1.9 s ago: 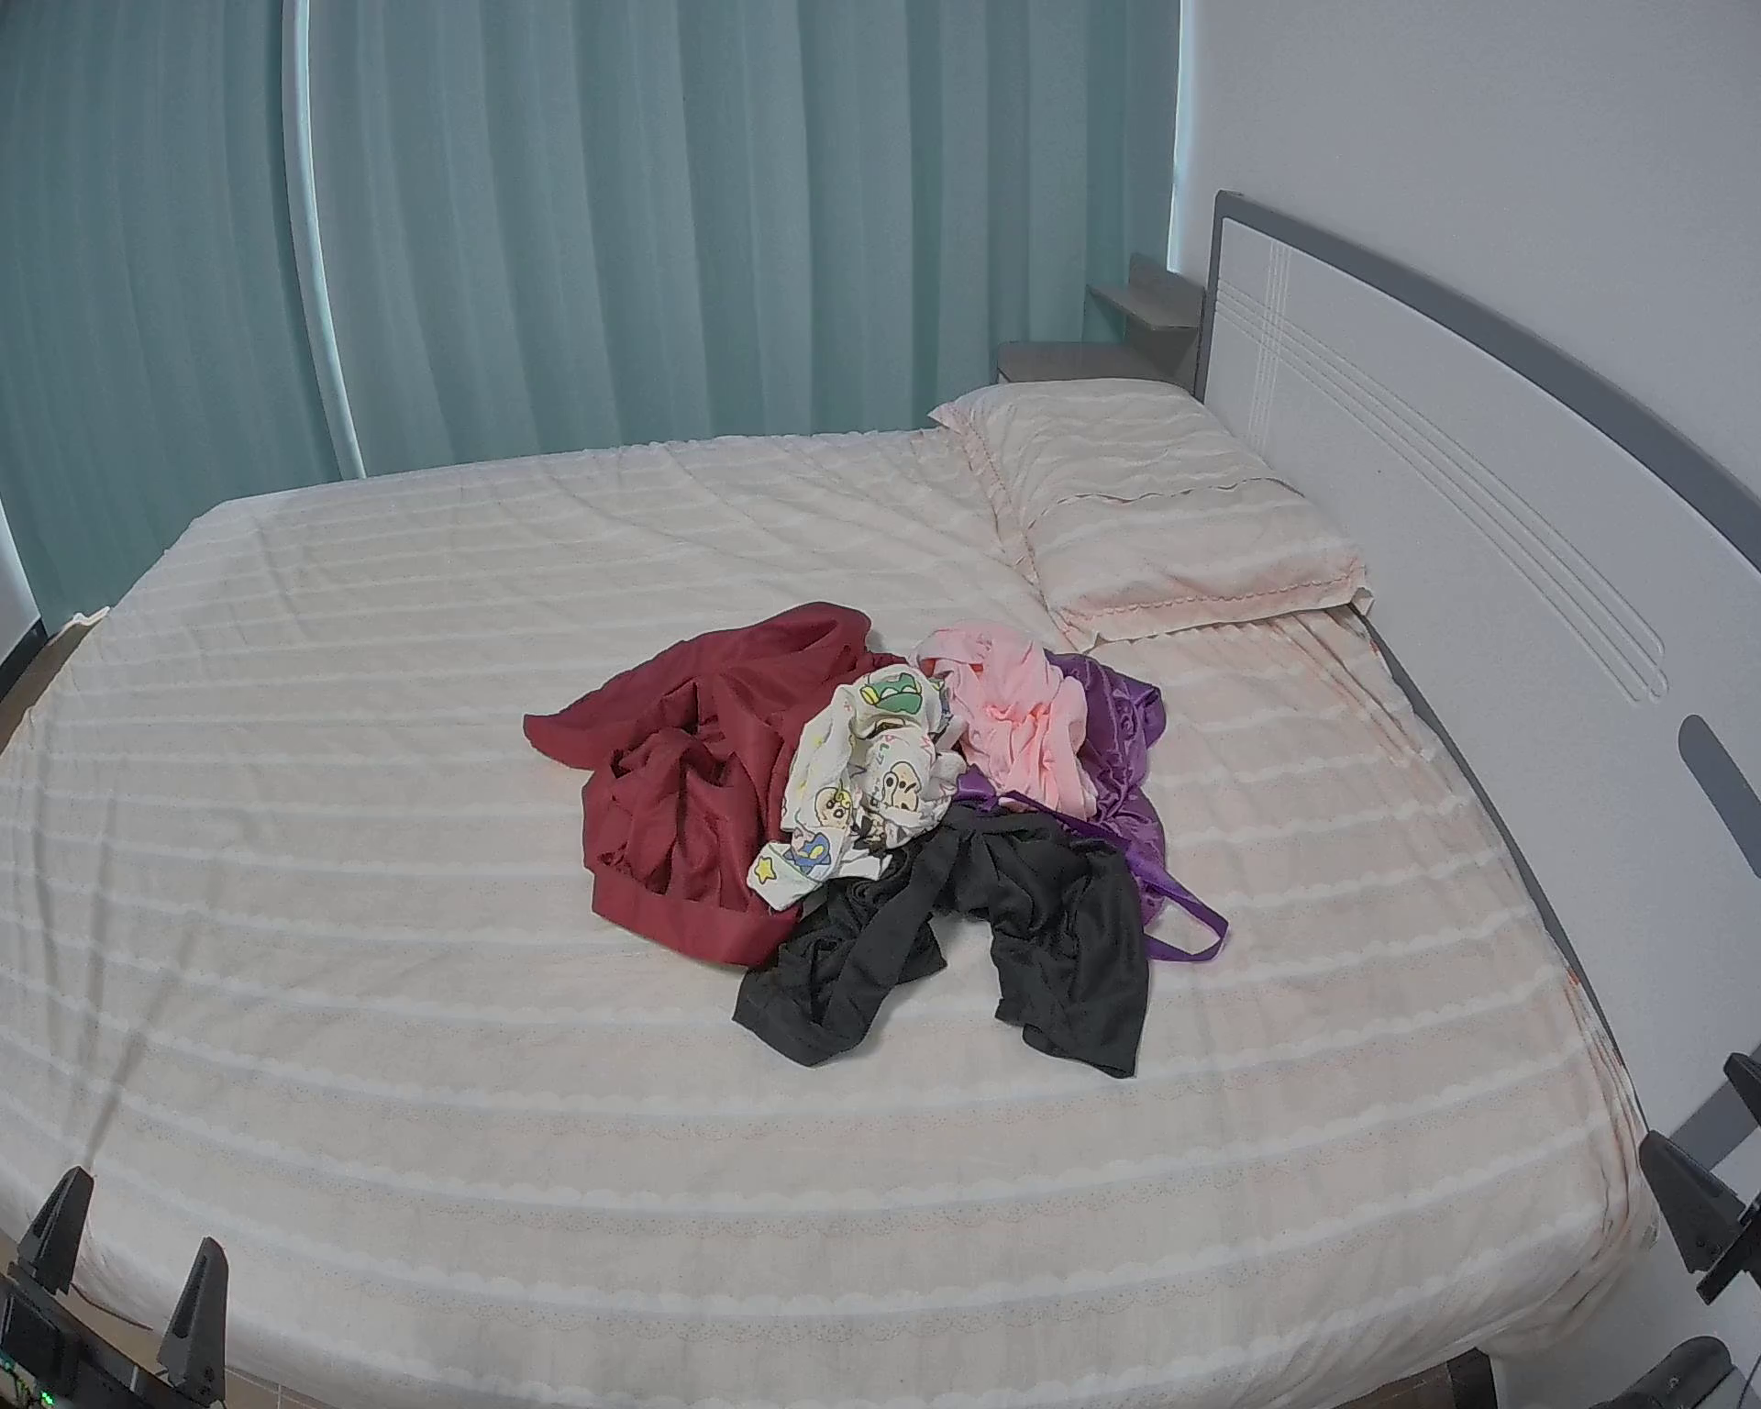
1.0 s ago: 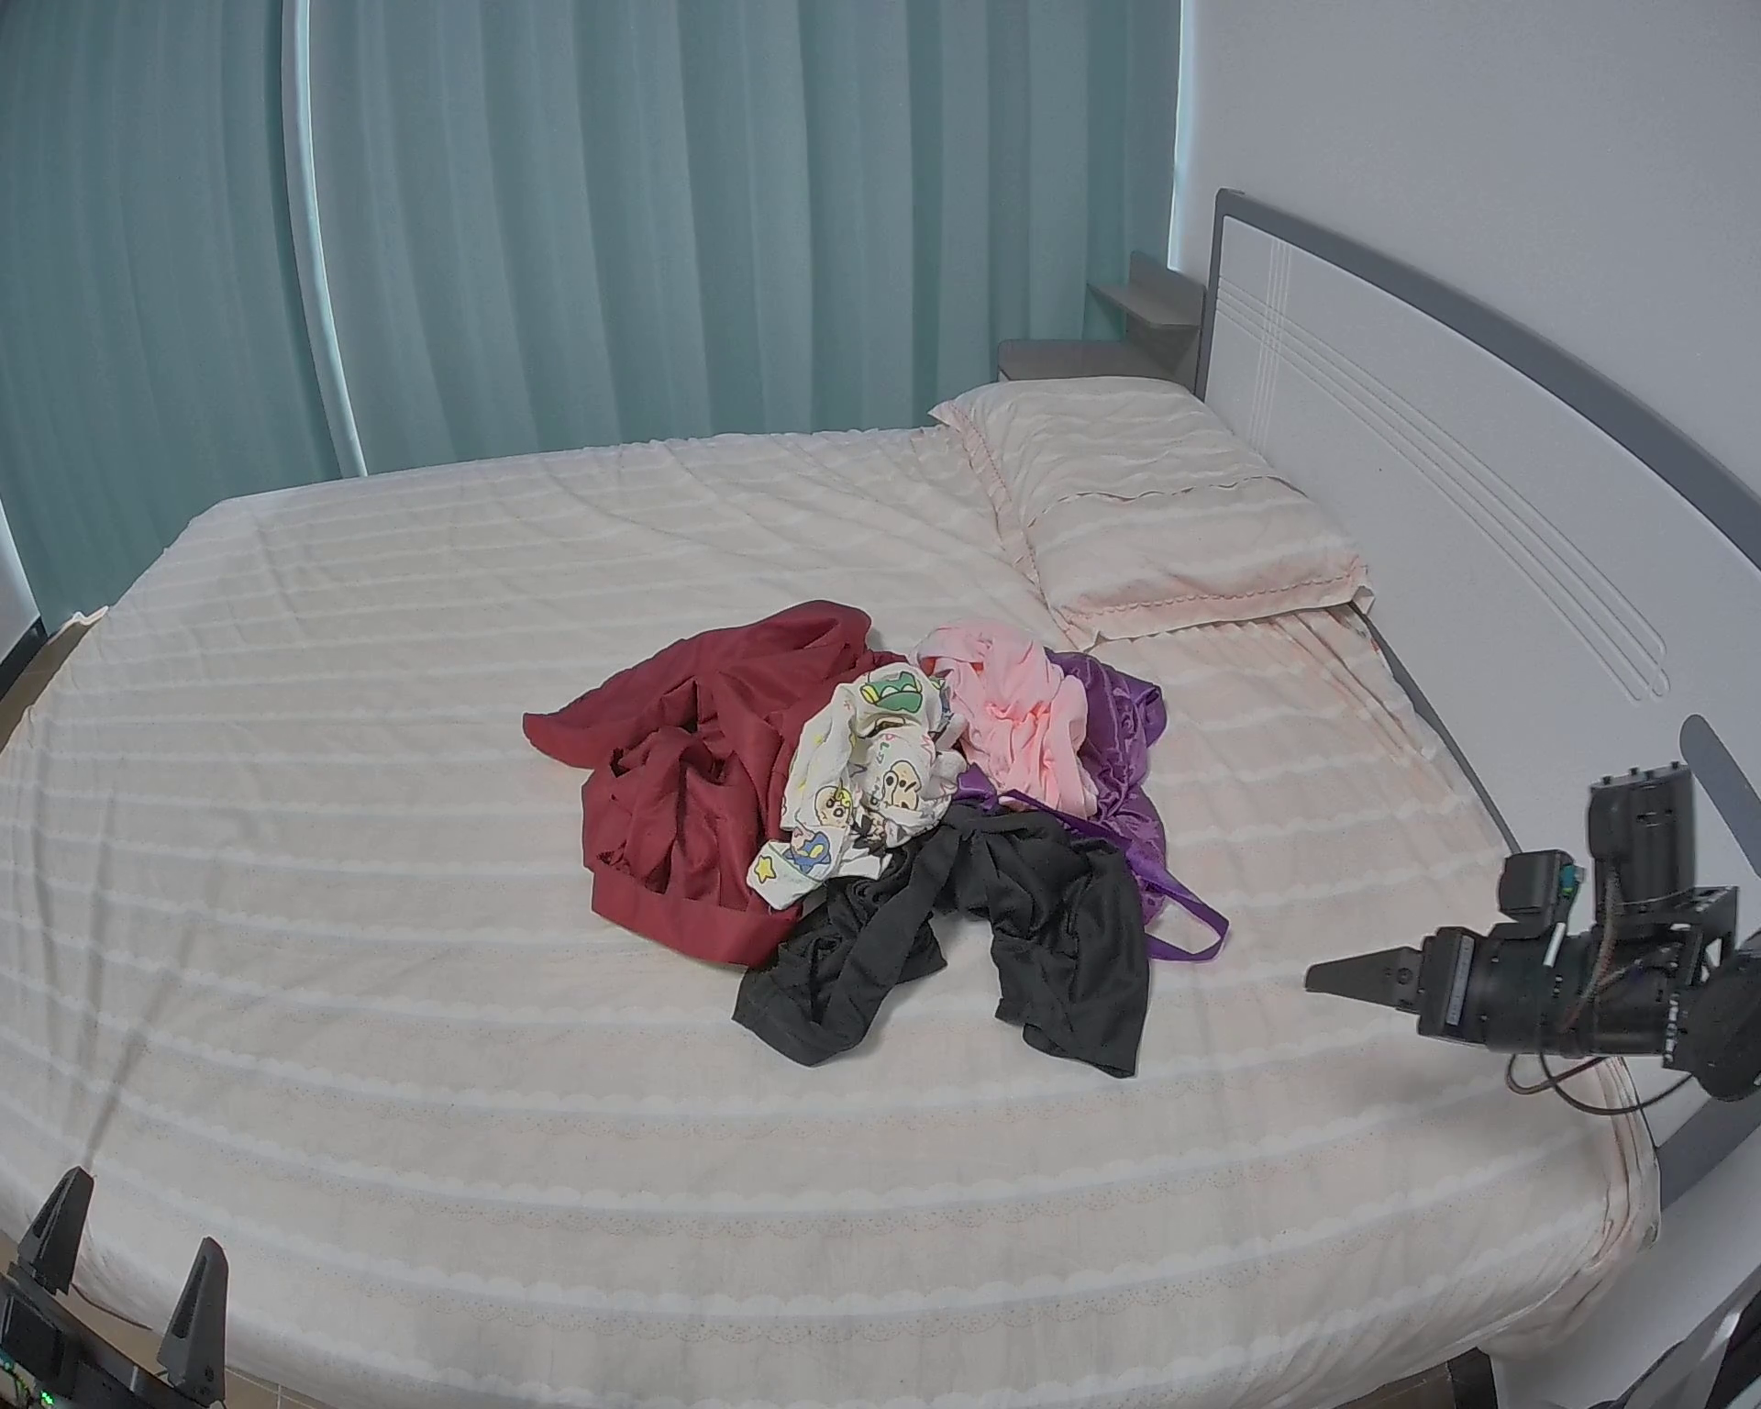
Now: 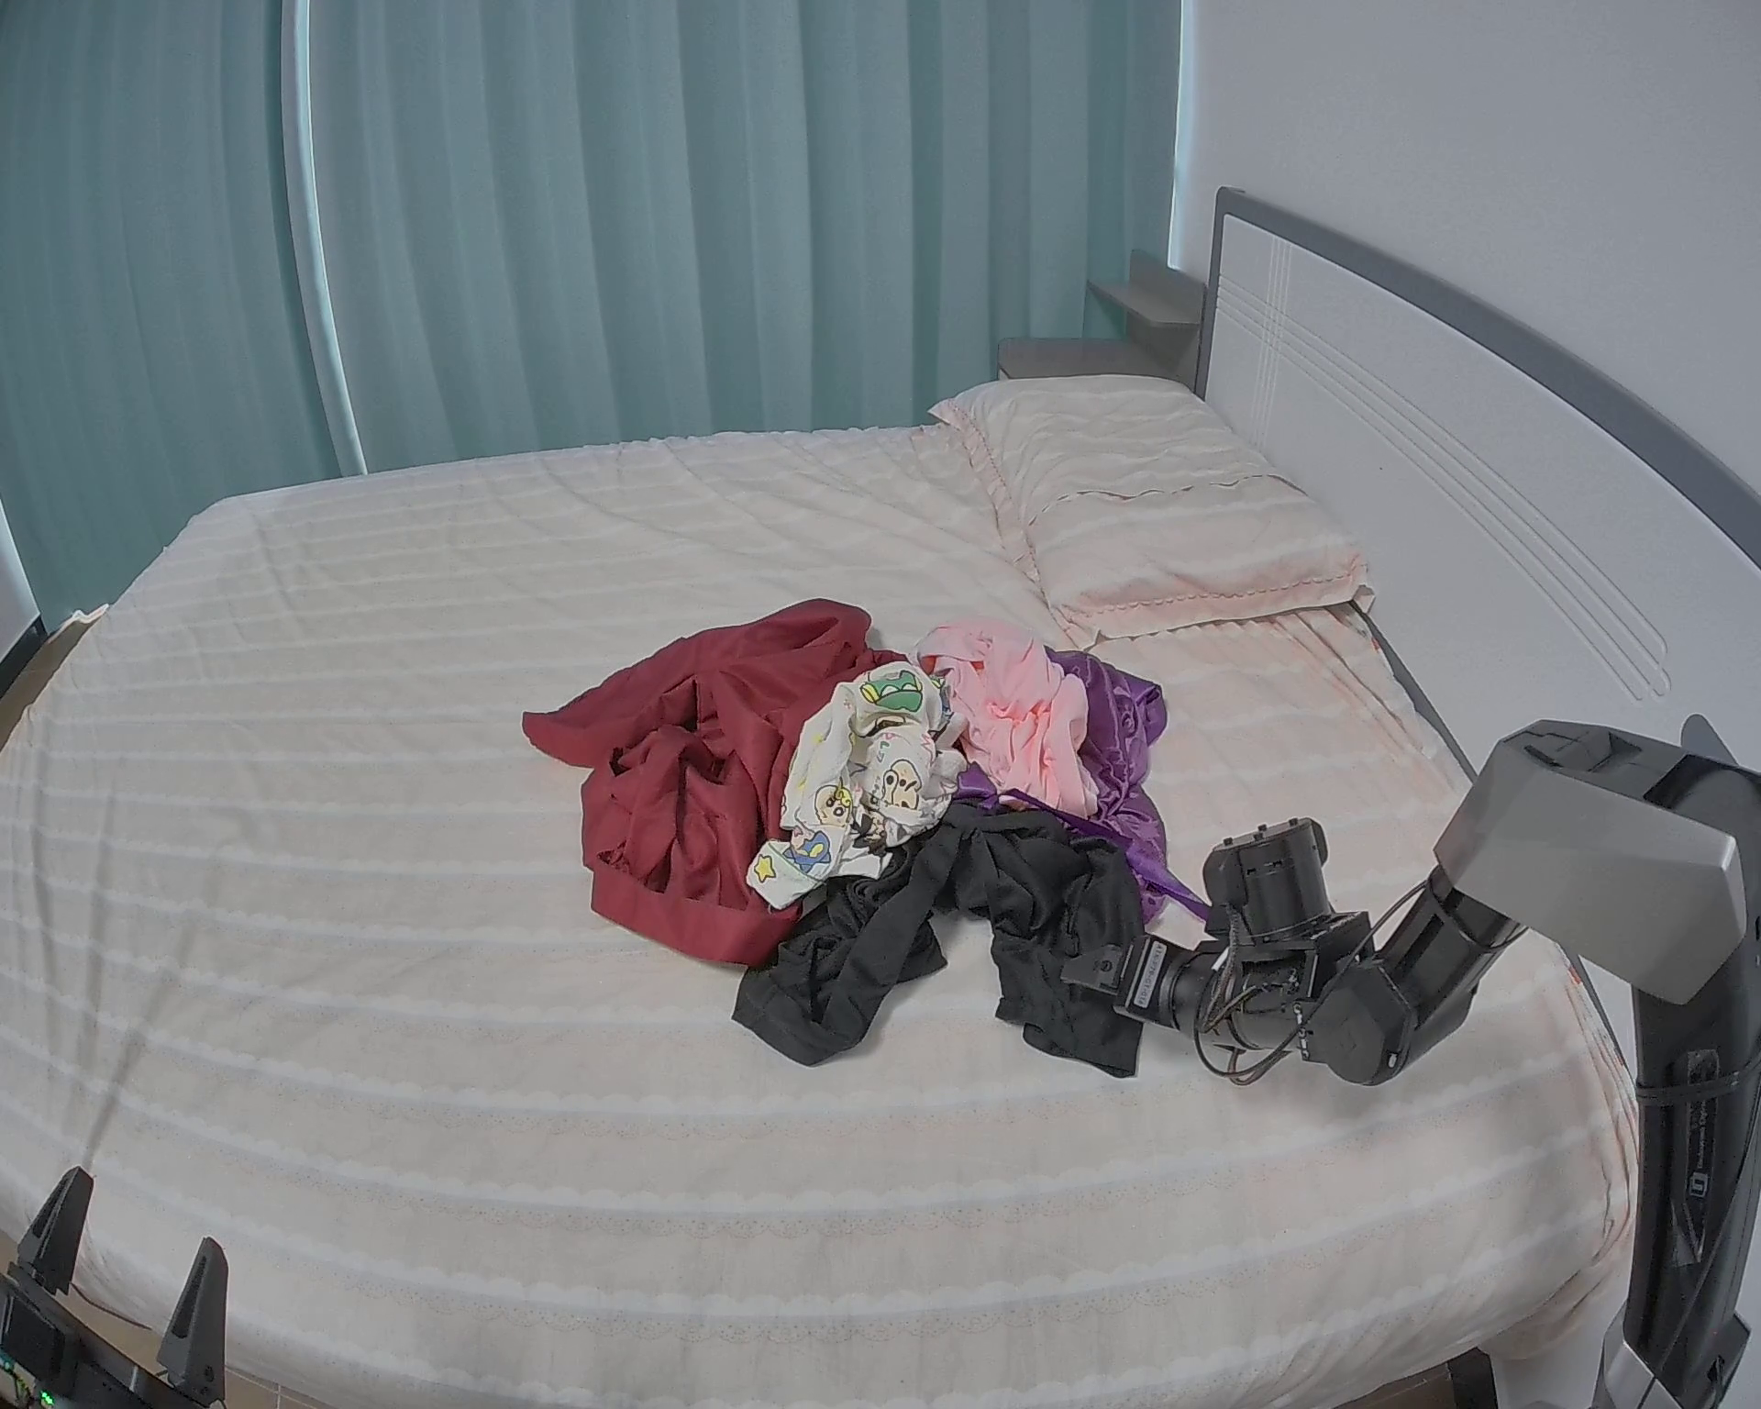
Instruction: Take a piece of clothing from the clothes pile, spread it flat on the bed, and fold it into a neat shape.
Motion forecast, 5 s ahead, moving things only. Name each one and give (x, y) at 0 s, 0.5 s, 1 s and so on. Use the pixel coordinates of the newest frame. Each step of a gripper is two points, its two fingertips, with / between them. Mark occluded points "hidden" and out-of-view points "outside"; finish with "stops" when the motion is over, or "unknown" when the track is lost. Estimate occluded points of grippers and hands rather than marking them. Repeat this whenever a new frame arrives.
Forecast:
black T-shirt: (957, 919) (956, 919) (956, 921) (960, 922) (966, 927) (966, 927) (968, 932) (970, 937) (971, 938) (967, 920) (957, 875)
robot's left gripper: (85, 1174)/(210, 1241) (85, 1174)/(210, 1241) (85, 1174)/(210, 1241) (87, 1174)/(213, 1244) (52, 1131)/(165, 1207) (181, 1019)/(295, 1087) (447, 1005)/(584, 1032) (681, 1029)/(814, 1014) (741, 1010)/(864, 990) (783, 1017)/(791, 1015) (752, 893)/(761, 889)
robot's right gripper: (1072, 968)/(1171, 1009) (1027, 974)/(1126, 1010) (1067, 1008)/(1073, 1010) (1125, 998)/(1130, 1002) (1152, 1012)/(1157, 1016) (1150, 1007)/(1154, 1012) (1159, 1011)/(1163, 1015) (1166, 1026)/(1170, 1030) (1172, 1040)/(1176, 1044) (1167, 1042)/(1172, 1046) (1185, 912)/(1189, 915)

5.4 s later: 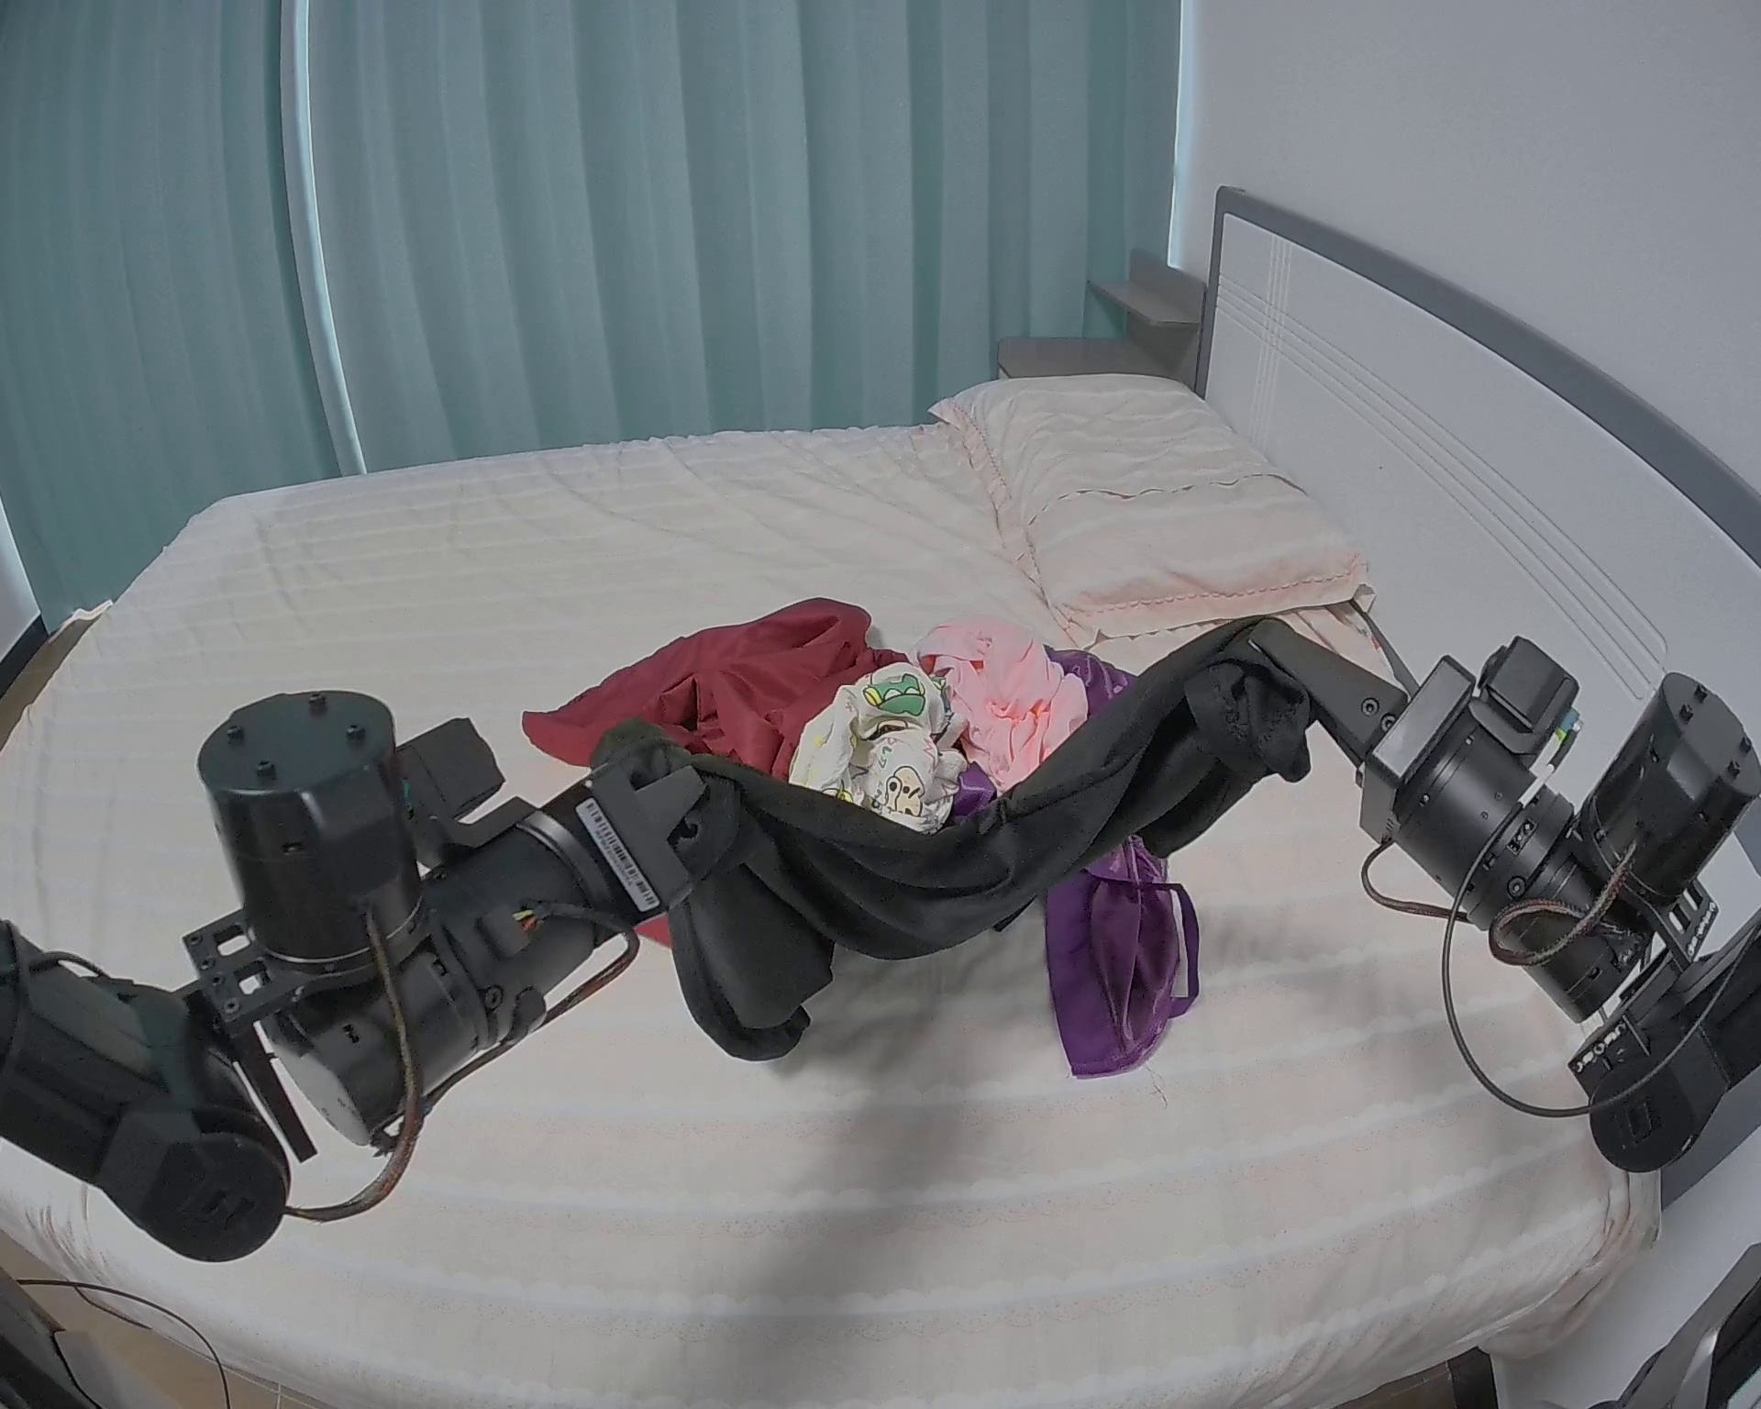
black T-shirt: (949, 839) (905, 955) (909, 943) (911, 933) (914, 942) (930, 960) (927, 982) (934, 1001) (942, 1018) (946, 1032) (955, 1000)
robot's left gripper: (681, 788)/(690, 783) (686, 925)/(694, 921) (682, 965)/(690, 961) (678, 969)/(686, 965) (662, 947)/(670, 942) (652, 932)/(659, 927) (650, 928)/(657, 923) (650, 929)/(657, 924) (651, 930)/(658, 925) (652, 935)/(659, 931) (657, 949)/(664, 944)
robot's right gripper: (1264, 633)/(1266, 639) (1133, 827)/(1136, 832) (1156, 830)/(1159, 835) (1168, 831)/(1171, 835) (1180, 817)/(1183, 822) (1186, 813)/(1188, 818) (1201, 803)/(1204, 807) (1197, 807)/(1199, 811) (1192, 812)/(1194, 817) (1184, 821)/(1187, 826) (1187, 840)/(1191, 843)

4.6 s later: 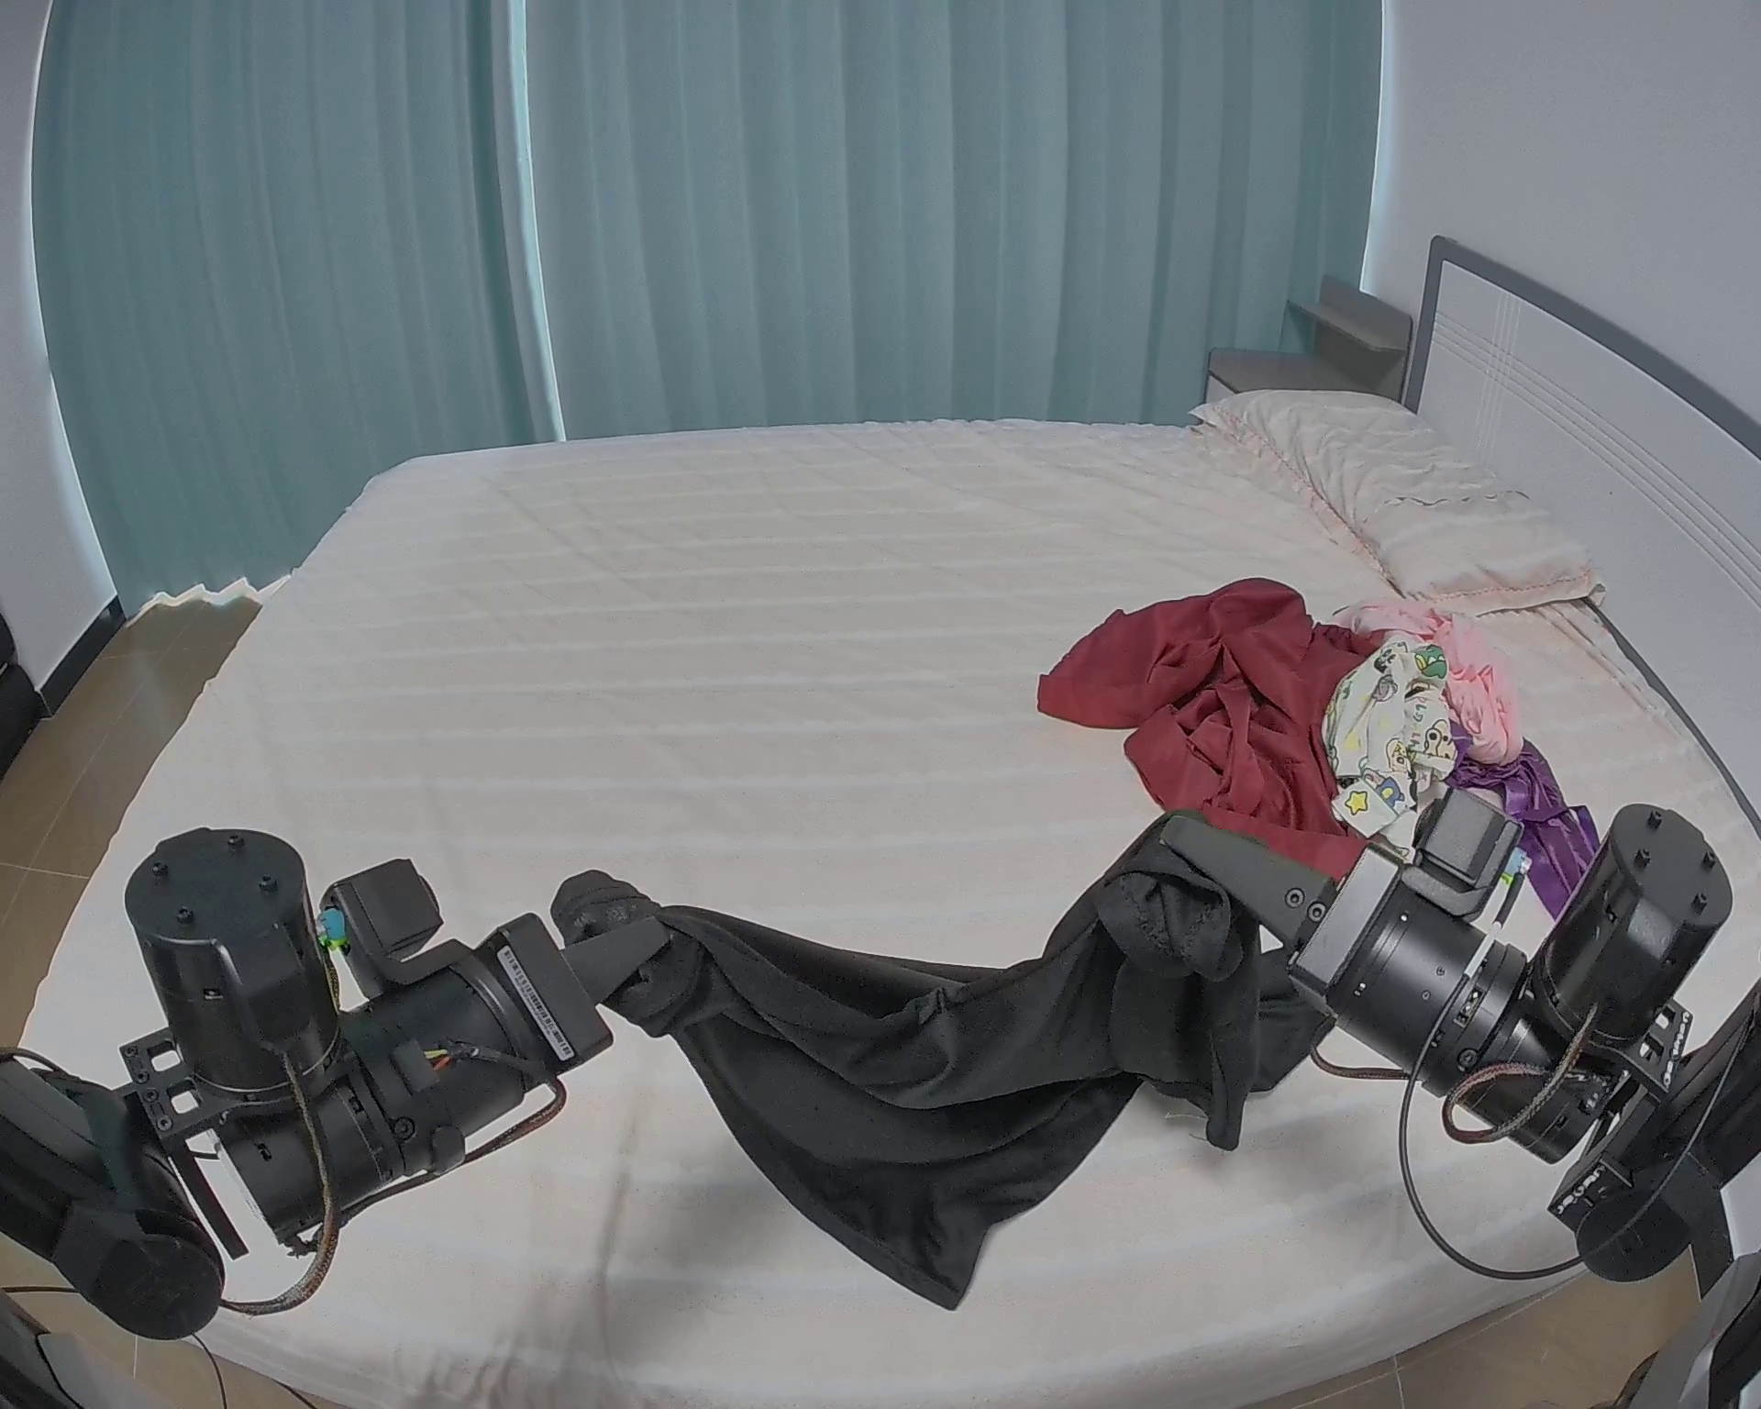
black T-shirt: (947, 1035) (957, 991) (968, 948) (969, 931) (956, 955) (943, 979) (937, 1024) (938, 1072) (938, 1075) stops
robot's left gripper: (652, 938)/(660, 933) (661, 952)/(668, 948) (639, 897)/(646, 892) (552, 693)/(557, 684) (610, 620)/(616, 611) (674, 675)/(681, 669) (704, 760)/(711, 755) (616, 814)/(698, 733) (553, 873)/(631, 793) (556, 955)/(624, 855) (559, 1045)/(609, 934)
robot's right gripper: (1183, 823)/(1186, 827) (1189, 858)/(1193, 861) (1293, 755)/(1295, 756) (1396, 262)/(1397, 271) (1203, 386)/(1207, 392) (1158, 535)/(1163, 539) (1130, 641)/(1135, 645) (1099, 654)/(1180, 716) (1148, 721)/(1223, 793) (1166, 609)/(1219, 708) (1195, 758)/(1267, 843)

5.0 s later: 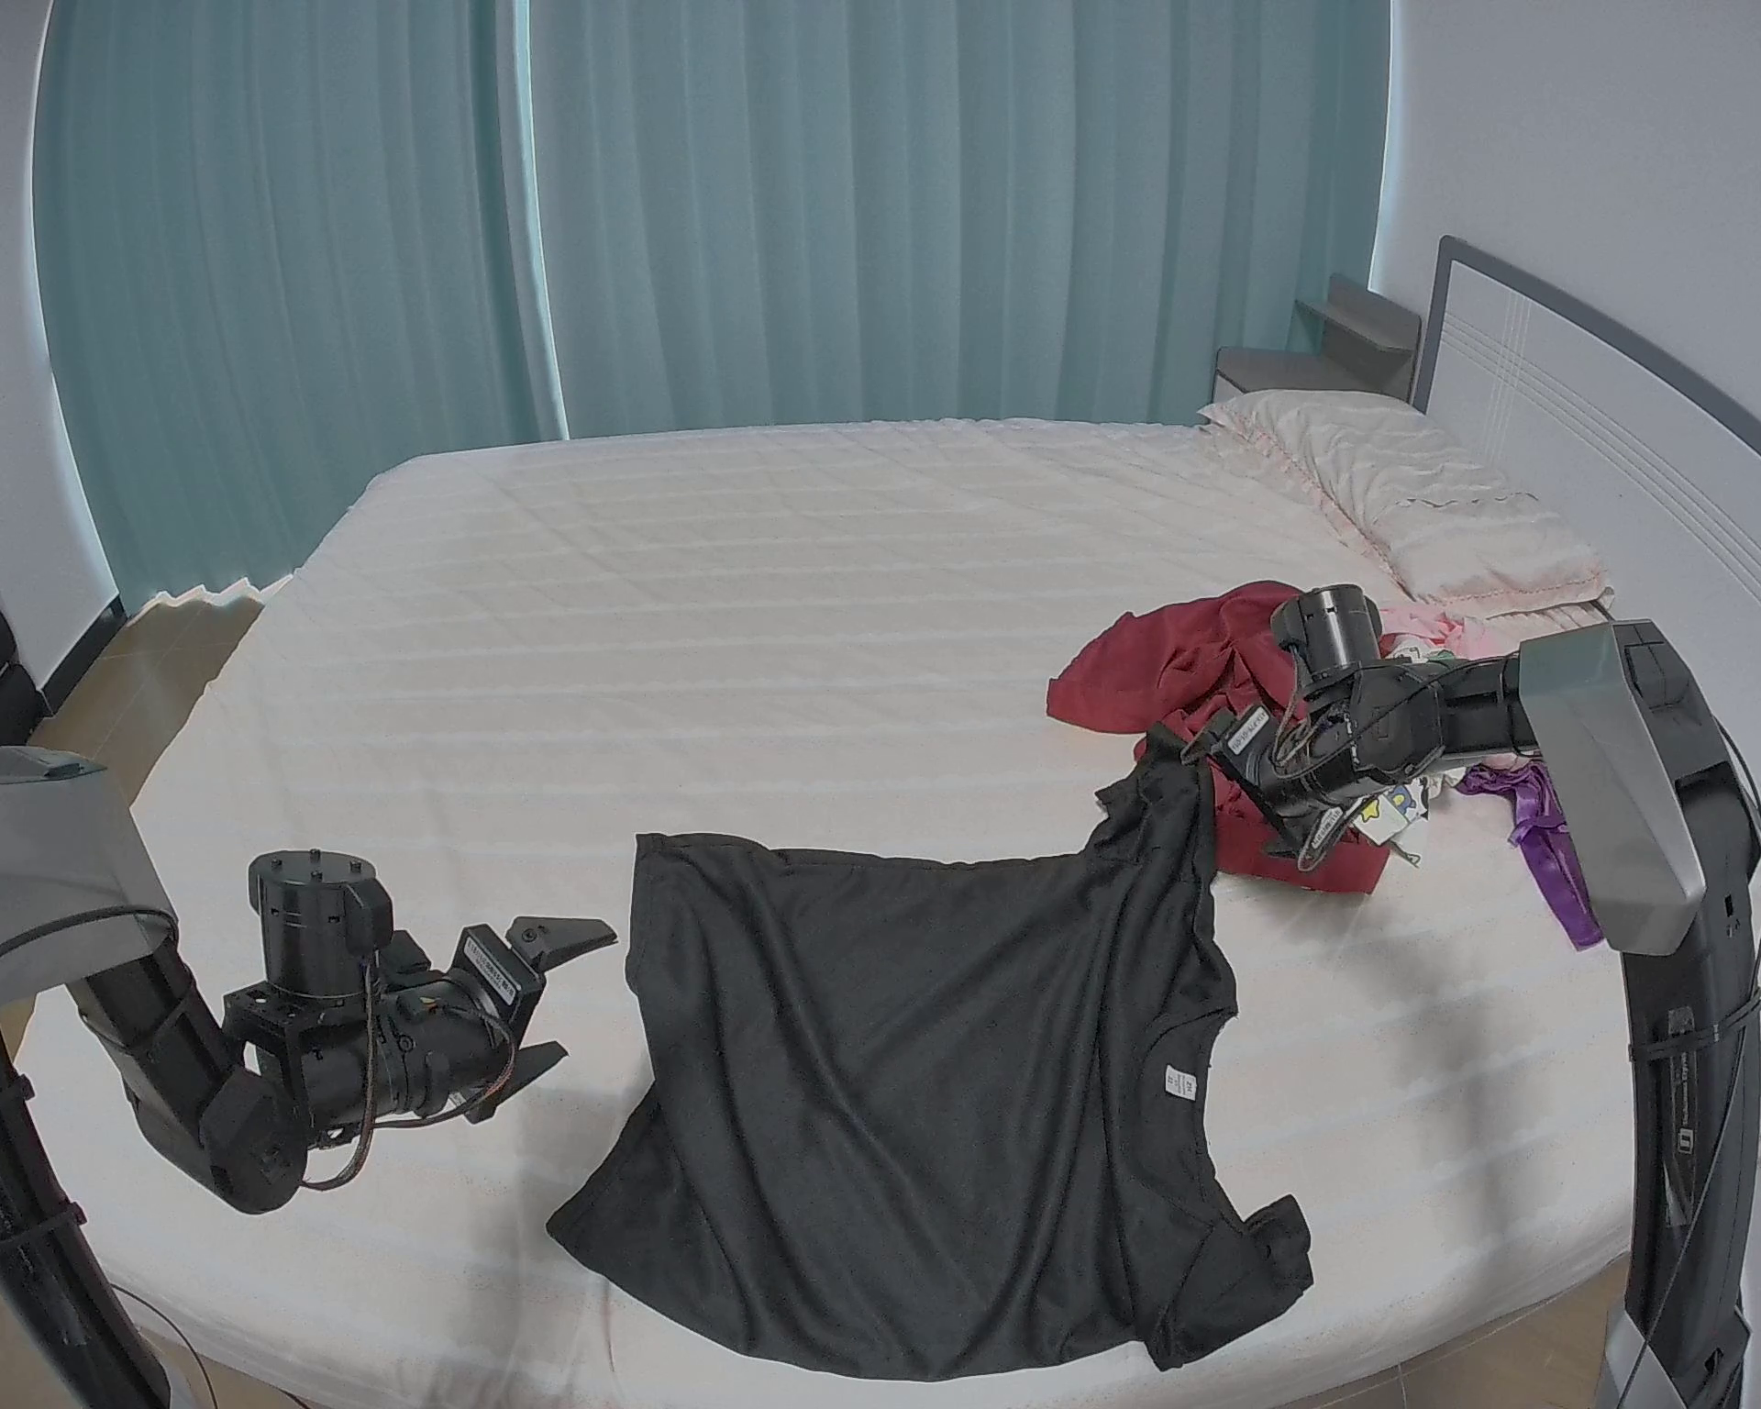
robot's left gripper: (559, 1045)/(609, 934) (565, 1114)/(626, 1015) (558, 1194)/(650, 1128) (427, 1223)/(543, 1202) (420, 1237)/(515, 1222) (441, 1245)/(448, 1245) (437, 1243)/(502, 1238) (413, 1240)/(504, 1228) (426, 1231)/(432, 1231) (398, 1235)/(421, 1234) (393, 1226)/(505, 1214)
robot's right gripper: (1195, 758)/(1267, 843) (1217, 892)/(1300, 963) (1260, 1035)/(1339, 1090) (1278, 1092)/(1355, 1136) (1274, 1098)/(1350, 1140) (1270, 1100)/(1347, 1141) (1269, 1099)/(1346, 1140) (1268, 1101)/(1345, 1141) (1268, 1101)/(1346, 1142) (1268, 1104)/(1345, 1144) (1267, 1118)/(1346, 1154)

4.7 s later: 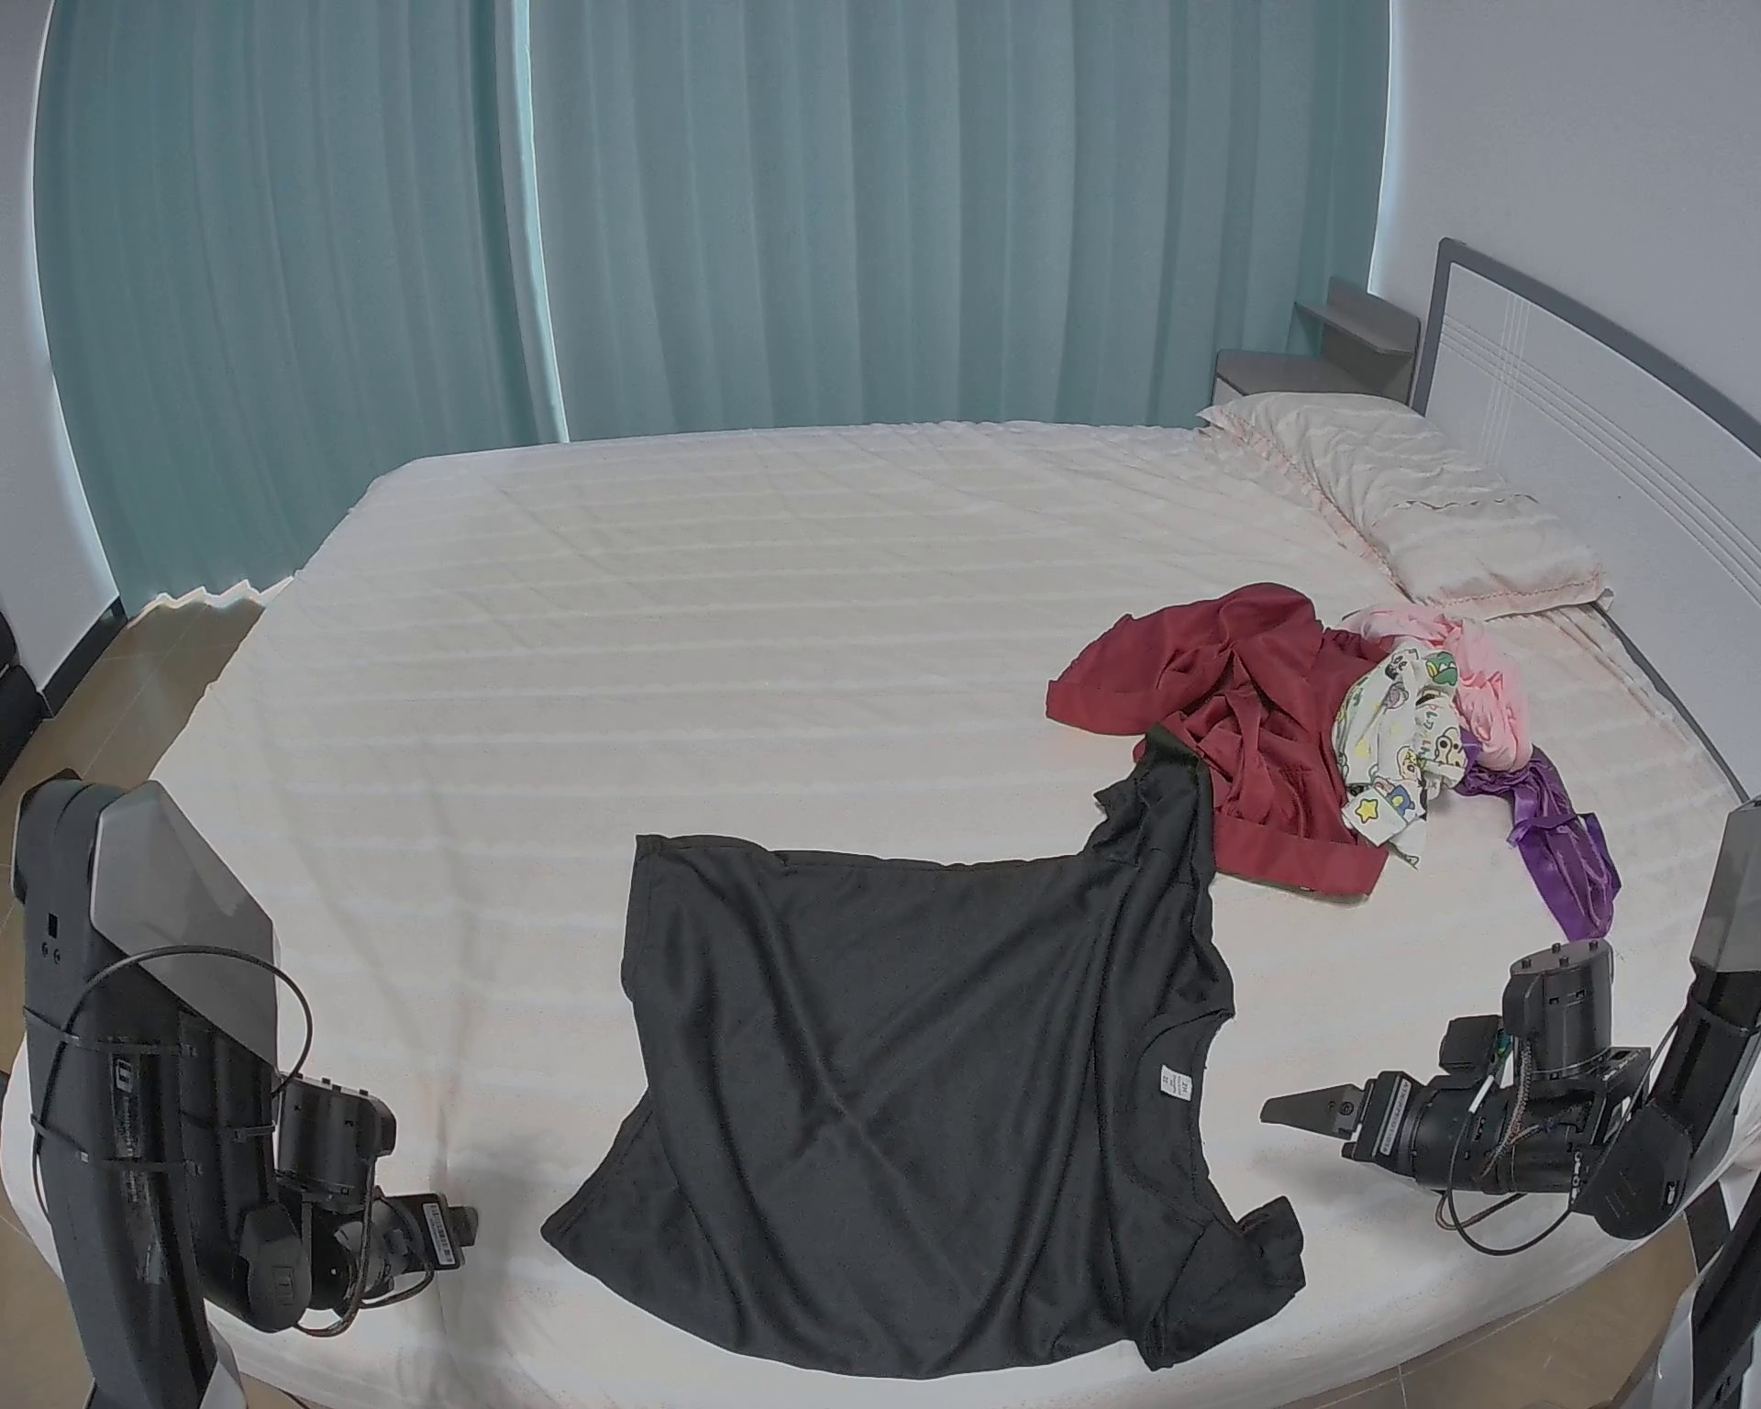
black T-shirt: (925, 1087) (925, 1049) (925, 1010) (917, 973) (916, 966) stops
robot's left gripper: (361, 1225)/(464, 1218) (435, 1257)/(542, 1244) (507, 1246)/(606, 1198) (550, 1154)/(645, 1085) (588, 1120)/(639, 1088) (594, 1135)/(599, 1132) (554, 1208)/(561, 1206) (561, 1149)/(633, 1110) (566, 1125)/(662, 1066) (593, 1134)/(599, 1131) (547, 1121)/(553, 1118)
robot's right gripper: (1268, 1106)/(1346, 1145) (1261, 1130)/(1342, 1163) (1248, 1154)/(1332, 1180) (1244, 1155)/(1329, 1180) (1237, 1151)/(1322, 1175) (1229, 1157)/(1313, 1179) (1228, 1168)/(1312, 1189) (1223, 1170)/(1307, 1190) (1217, 1177)/(1301, 1197) (1219, 1161)/(1304, 1181) (1217, 1118)/(1301, 1141)

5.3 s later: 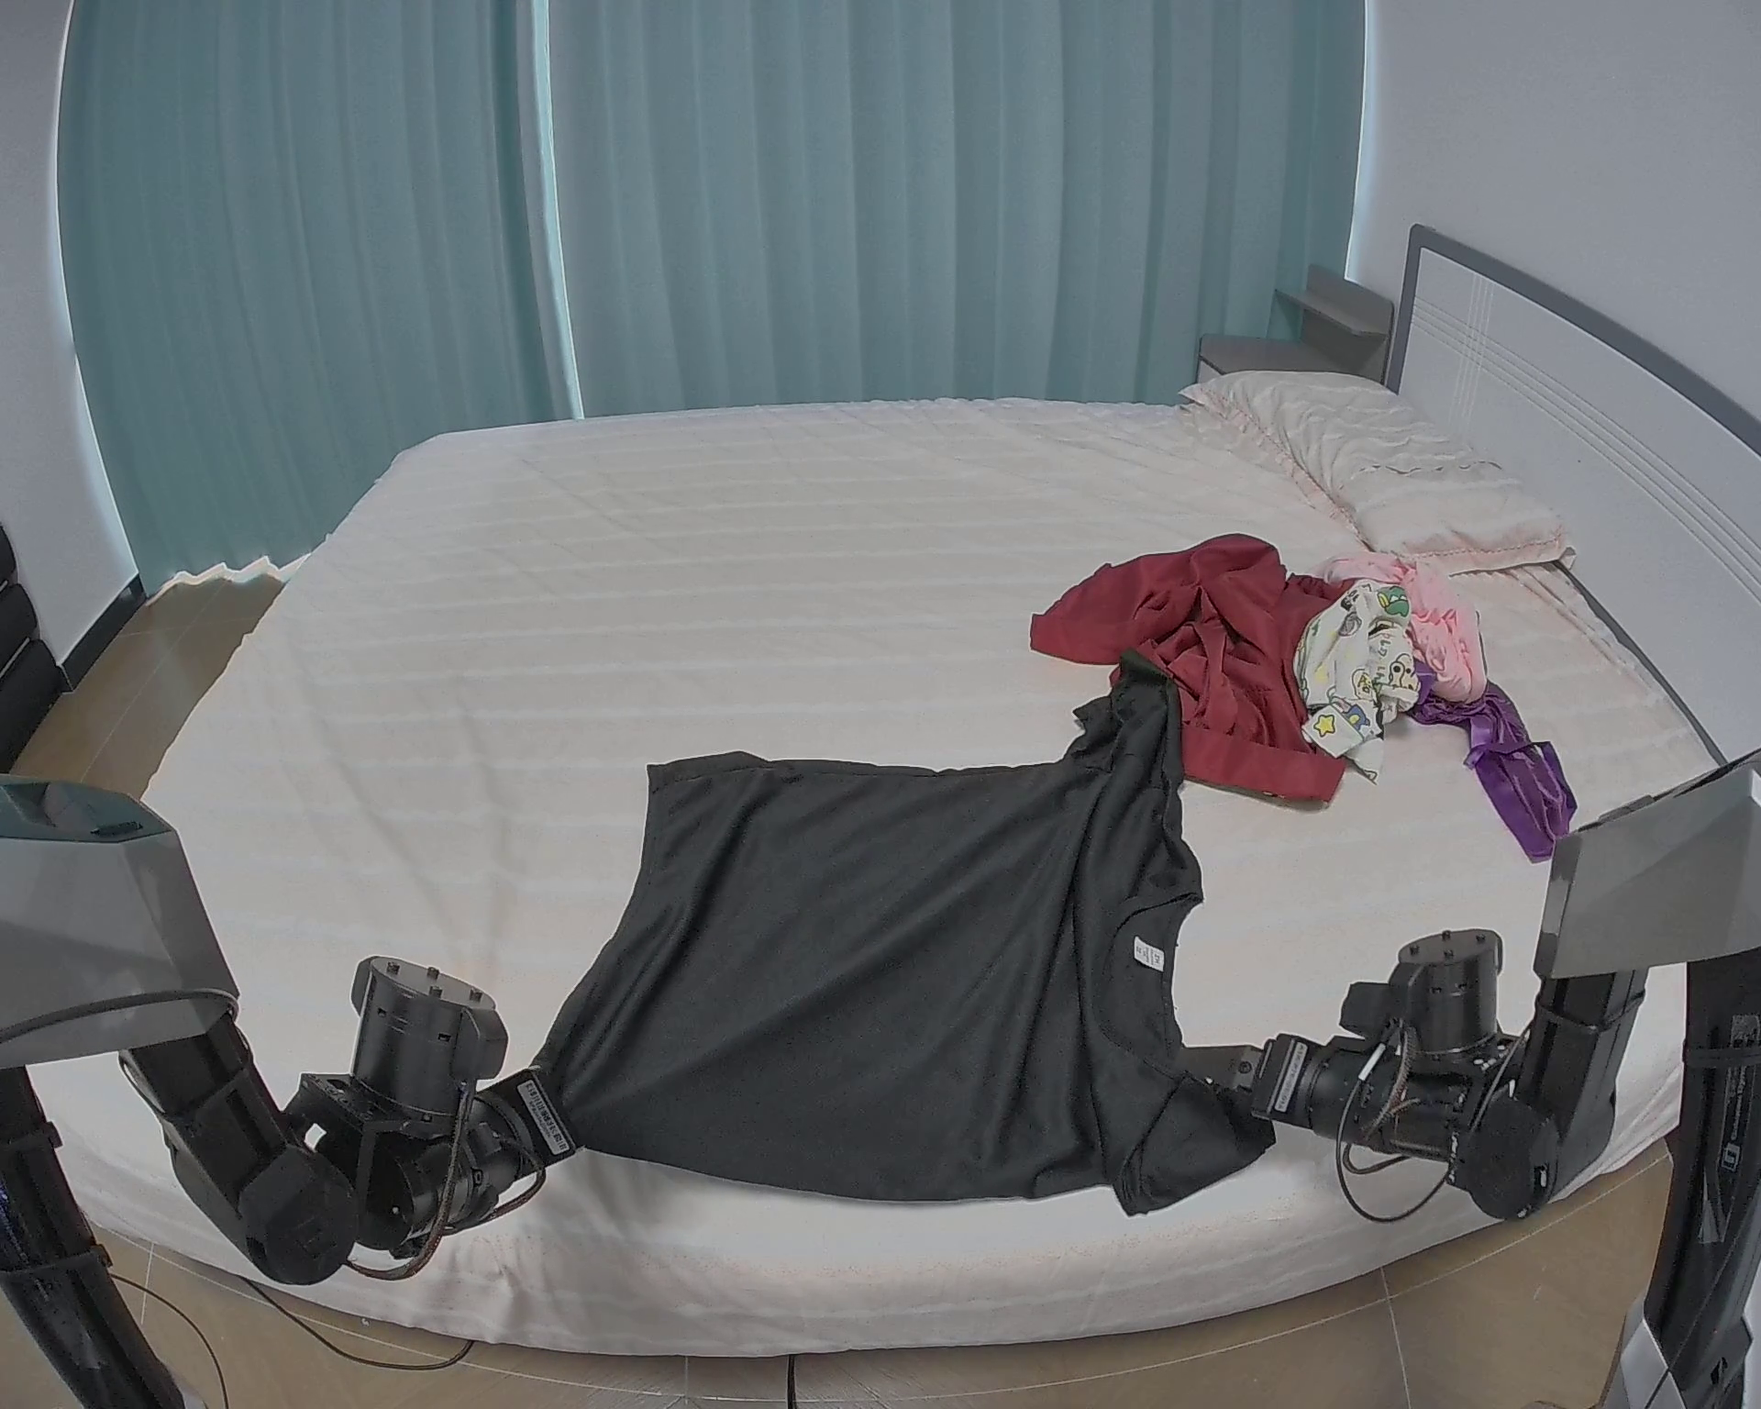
black T-shirt: (900, 966) (903, 971) (905, 974) (903, 959) (896, 929) (883, 913) stops
robot's left gripper: (537, 1118)/(543, 1115) (560, 1148)/(566, 1145) (561, 1162)/(568, 1159) (565, 1180)/(572, 1177) (552, 1176)/(558, 1173) (498, 1132)/(504, 1128) (470, 1118)/(476, 1114) (487, 1135)/(493, 1132) (502, 1143)/(507, 1139) stops
robot's right gripper: (1186, 1054)/(1269, 1082) (1126, 976)/(1211, 1012) (1159, 967)/(1167, 972) (1218, 809)/(1222, 812) (1245, 742)/(1248, 745) (1268, 761)/(1271, 764) (1278, 755)/(1282, 759) (1262, 752)/(1329, 809) (1195, 844)/(1278, 891) (1080, 959)/(1188, 965) (1042, 978)/(1156, 959)

